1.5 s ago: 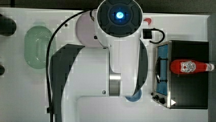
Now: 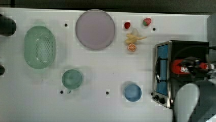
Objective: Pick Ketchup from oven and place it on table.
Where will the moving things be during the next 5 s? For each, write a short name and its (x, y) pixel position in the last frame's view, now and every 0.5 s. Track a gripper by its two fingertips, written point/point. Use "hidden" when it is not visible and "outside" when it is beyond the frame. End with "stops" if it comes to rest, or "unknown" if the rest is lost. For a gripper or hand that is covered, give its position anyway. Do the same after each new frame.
red ketchup bottle: (191, 67) (191, 67) (191, 67) (191, 67) (197, 68) hidden hidden hidden hidden hidden hidden
gripper: (190, 87)/(184, 66) (204, 82)/(201, 63) (192, 77)/(192, 60) (188, 77)/(188, 60) (190, 76)/(191, 64) (198, 70)/(197, 56) (177, 62)/(171, 47) (134, 53)/(122, 41) (119, 66)/(109, 58) (120, 71)/(112, 64) (121, 78)/(111, 68)

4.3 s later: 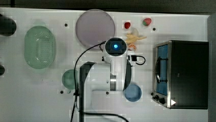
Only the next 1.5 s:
gripper: (119, 72)/(110, 64) (121, 75)/(113, 67) (119, 76)/(109, 66) (123, 62)/(110, 49)

